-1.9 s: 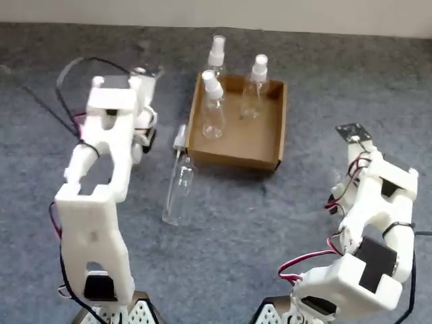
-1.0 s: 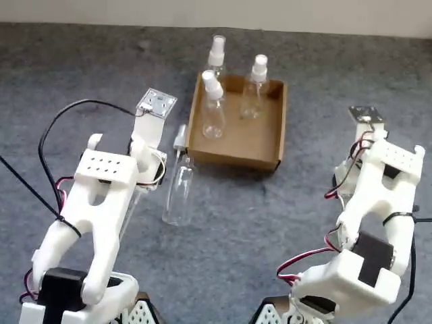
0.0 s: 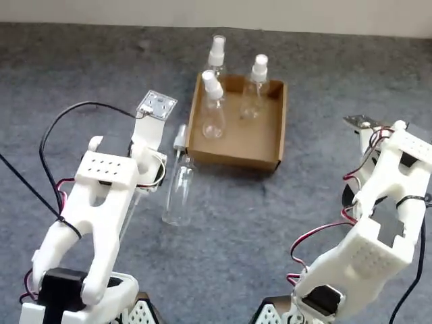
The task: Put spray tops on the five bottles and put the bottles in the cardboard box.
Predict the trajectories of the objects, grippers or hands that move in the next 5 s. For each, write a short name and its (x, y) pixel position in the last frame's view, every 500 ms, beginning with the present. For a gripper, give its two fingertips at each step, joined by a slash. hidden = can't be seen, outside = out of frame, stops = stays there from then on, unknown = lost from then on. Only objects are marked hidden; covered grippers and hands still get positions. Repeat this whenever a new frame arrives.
white spray top with tube: (137, 197) (137, 197) (133, 190) (111, 155) (94, 134) (102, 132) (120, 135) (148, 149) (169, 171) (180, 176) (189, 176)
clear plastic bottle: hidden hidden hidden hidden hidden (195, 214) (197, 221) (199, 219) (202, 208) (207, 202) (210, 200)
left gripper: (134, 181)/(150, 186) (134, 181)/(150, 186) (128, 173)/(145, 177) (100, 132)/(121, 131) (69, 111)/(95, 104) (67, 113)/(91, 100) (89, 115)/(112, 102) (123, 130)/(146, 120) (151, 154)/(174, 150) (160, 158)/(183, 156) (168, 161)/(191, 162)
right gripper: (345, 202)/(371, 201) (345, 203)/(370, 202) (328, 203)/(355, 201) (265, 177)/(293, 168) (196, 192)/(223, 171) (165, 217)/(190, 192) (166, 221)/(189, 187) (167, 221)/(191, 189) (170, 209)/(198, 186) (177, 206)/(206, 183) (184, 202)/(214, 181)

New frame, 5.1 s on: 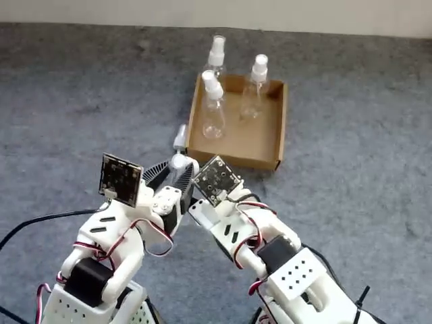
white spray top with tube: (191, 176) (192, 162) (205, 120) (200, 105) (197, 116) hidden hidden hidden hidden hidden hidden
clear plastic bottle: (211, 200) (211, 196) (213, 156) (206, 142) (202, 150) hidden hidden hidden hidden hidden hidden
left gripper: (169, 162)/(192, 163) (170, 163)/(203, 181) (158, 158)/(194, 166) (159, 160)/(199, 173) (166, 161)/(206, 183) (167, 159)/(206, 181) (166, 158)/(205, 177) (165, 158)/(205, 173) stops
right gripper: (186, 201)/(216, 181) (190, 195)/(219, 177) (192, 148)/(224, 135) (183, 135)/(217, 123) (179, 146)/(213, 133) (196, 137)/(229, 126) (222, 115)/(254, 108) (243, 98)/(274, 94) (241, 100)/(273, 95) (241, 102)/(273, 97) (242, 104)/(274, 99)

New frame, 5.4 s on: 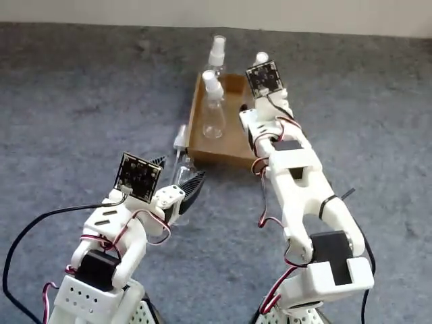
clear plastic bottle: (180, 191) (180, 191) (180, 191) (180, 191) (180, 191) (180, 191) (180, 191) hidden hidden hidden (323, 184)
left gripper: (166, 157)/(205, 172) (166, 157)/(205, 172) (166, 157)/(205, 172) (166, 157)/(205, 172) (166, 157)/(205, 171) (167, 157)/(205, 172) (83, 140)/(130, 135) (60, 139)/(105, 130) (56, 142)/(98, 135) (64, 144)/(101, 140) (113, 143)/(149, 144)
right gripper: (242, 105)/(275, 101) (247, 104)/(277, 101) (248, 105)/(279, 101) (246, 99)/(285, 90) (243, 94)/(290, 79) (232, 103)/(288, 79) (183, 164)/(230, 138) (170, 193)/(210, 168) (169, 210)/(202, 188) (191, 223)/(220, 206) (309, 215)/(340, 215)

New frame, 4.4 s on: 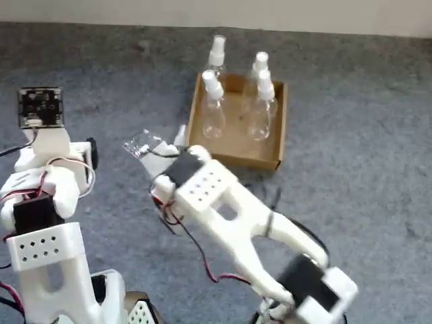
white spray top with tube: (178, 154) (178, 154) (178, 154) (178, 154) (175, 157) (161, 170) (147, 183) (140, 198) (142, 215) (139, 208) (136, 197)
clear plastic bottle: hidden (323, 184) (331, 191) (339, 198) (338, 199) (338, 201) (338, 204) (342, 203) (352, 198) hidden hidden
left gripper: (54, 144)/(92, 139) (103, 143)/(139, 143) (128, 138)/(163, 142) (147, 134)/(178, 139) (159, 138)/(182, 142) (152, 155)/(171, 161) (144, 172)/(160, 180) (140, 185)/(155, 193) (142, 190)/(157, 196) (140, 187)/(156, 193) (136, 180)/(153, 185)
right gripper: (167, 225)/(196, 204) (286, 216)/(316, 213) (314, 220)/(345, 221) (319, 225)/(349, 228) (316, 226)/(348, 229) (316, 228)/(347, 231) (316, 231)/(347, 233) (319, 227)/(350, 231) (330, 215)/(358, 220) (337, 205)/(366, 211) (350, 181)/(378, 189)

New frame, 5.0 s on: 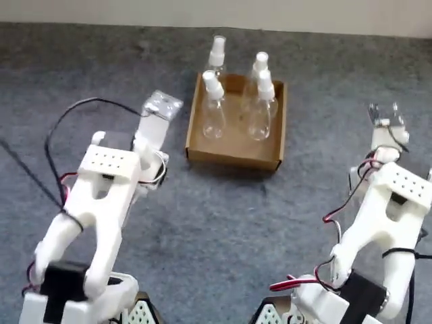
white spray top with tube: (136, 197) (135, 204) (134, 206) (126, 176) (102, 144) (100, 132) (114, 135) (156, 161) (174, 169) (183, 172) (192, 173)
clear plastic bottle: hidden hidden hidden hidden (198, 187) (193, 199) (191, 203) (199, 205) (205, 205) (210, 206) (213, 204)
left gripper: (136, 180)/(153, 185) (134, 180)/(153, 184) (134, 180)/(153, 184) (122, 145)/(144, 146) (72, 114)/(99, 105) (60, 112)/(86, 96) (78, 118)/(102, 102) (129, 139)/(153, 130) (150, 149)/(173, 143) (161, 155)/(183, 151) (171, 160)/(191, 158)
right gripper: (350, 181)/(378, 189) (344, 186)/(372, 192) (335, 198)/(363, 202) (298, 153)/(329, 151) (195, 184)/(224, 164) (164, 207)/(192, 181) (162, 210)/(190, 185) (164, 207)/(195, 184) (171, 207)/(202, 184) (178, 207)/(209, 185) (185, 204)/(216, 185)

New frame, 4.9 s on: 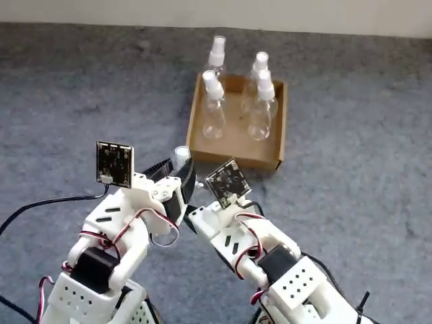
white spray top with tube: (190, 175) (199, 163) (205, 151) (202, 136) (179, 182) (181, 184) (190, 172) (203, 136) (203, 111) (211, 113) (245, 85)
clear plastic bottle: (213, 206) (213, 196) (213, 186) (211, 172) (209, 208) (209, 210) (212, 202) (214, 170) (209, 148) (214, 152) (239, 121)
left gripper: (171, 159)/(192, 157) (170, 164)/(187, 163) (166, 166)/(181, 166) (146, 160)/(169, 160) (113, 140)/(137, 135) (124, 142)/(148, 138) (136, 146)/(161, 144) (148, 154)/(177, 156) (170, 168)/(207, 180) (178, 175)/(217, 193) (159, 167)/(192, 176)
right gripper: (184, 207)/(215, 186) (187, 192)/(221, 179) (188, 176)/(225, 170) (186, 156)/(224, 153) (174, 206)/(205, 185) (174, 208)/(205, 187) (181, 198)/(213, 180) (192, 163)/(225, 152) (188, 140)/(222, 130) (192, 141)/(227, 131) (222, 104)/(255, 99)

